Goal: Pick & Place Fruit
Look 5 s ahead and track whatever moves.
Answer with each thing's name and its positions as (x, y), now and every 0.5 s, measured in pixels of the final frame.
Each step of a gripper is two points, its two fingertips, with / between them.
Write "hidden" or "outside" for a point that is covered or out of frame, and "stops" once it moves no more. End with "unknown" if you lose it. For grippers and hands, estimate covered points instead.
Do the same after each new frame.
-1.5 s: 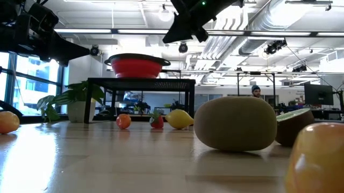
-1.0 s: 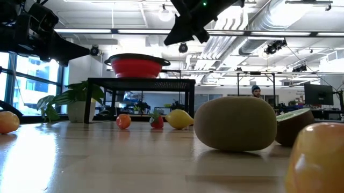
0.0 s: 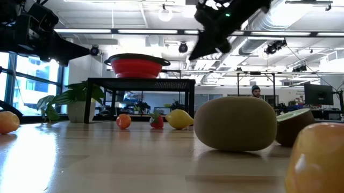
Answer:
robot's right gripper: (190, 60)/(190, 60) (226, 69)/(227, 69) (235, 76)/(236, 76) (231, 75)/(235, 75) (239, 90)/(244, 92) (239, 101)/(245, 104) (234, 87)/(242, 97) (230, 57)/(237, 74) (252, 32)/(259, 52) outside (315, 15)/(315, 15)

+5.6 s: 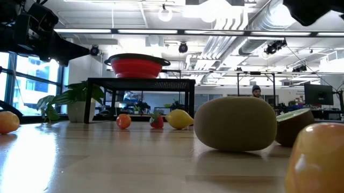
robot's right gripper: outside outside outside outside outside outside outside outside outside (332, 33)/(341, 40) (229, 21)/(233, 27)

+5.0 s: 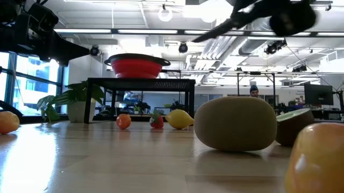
small dark berry: (196, 40) (190, 54) (186, 62) (184, 61) (183, 61) (184, 66) (182, 71) (180, 71) (178, 73) (174, 78) (174, 78)
robot's right gripper: (229, 21)/(233, 27) (207, 48)/(210, 52) (194, 50)/(197, 54) (189, 54)/(192, 57) (182, 55)/(184, 57) (184, 63)/(186, 65) (177, 65)/(180, 68) (177, 66)/(180, 69) (178, 68)/(181, 71) (182, 71)/(184, 73) (177, 67)/(181, 70)

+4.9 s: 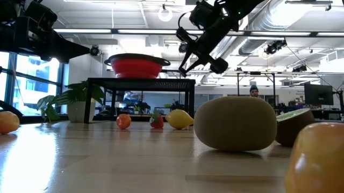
robot's right gripper: (180, 69)/(183, 72) (175, 65)/(180, 70) (180, 51)/(181, 52) (205, 55)/(205, 55) (209, 36)/(209, 36) (216, 48)/(216, 48) (227, 37)/(227, 37) (230, 35)/(230, 35) (230, 31)/(230, 31) (229, 38)/(229, 38) (229, 39)/(229, 39)

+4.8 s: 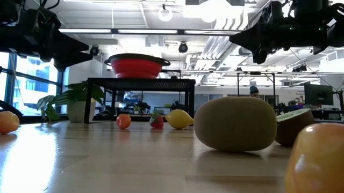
robot's left gripper: (92, 60)/(89, 51) (93, 46)/(87, 32) (93, 46)/(87, 30) (93, 45)/(87, 30) (95, 39)/(91, 28) (112, 29)/(108, 17) (123, 49)/(125, 35) (113, 69)/(121, 54) (113, 86)/(122, 77) (116, 84)/(121, 78) (114, 87)/(119, 77)

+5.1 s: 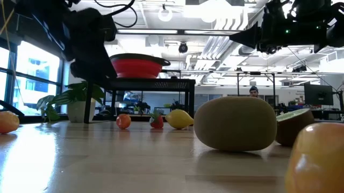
robot's left gripper: (113, 87)/(117, 76) (116, 85)/(123, 74) (112, 107)/(122, 101) (109, 116)/(122, 114) (110, 115)/(123, 112) (110, 115)/(123, 112) (110, 115)/(123, 113) (110, 115)/(123, 113) stops
robot's right gripper: (229, 37)/(229, 37) (229, 37)/(229, 37) (229, 37)/(229, 37) (229, 37)/(229, 37) (229, 37)/(229, 37) (229, 37)/(229, 37) (237, 45)/(237, 45) (240, 42)/(240, 42) stops

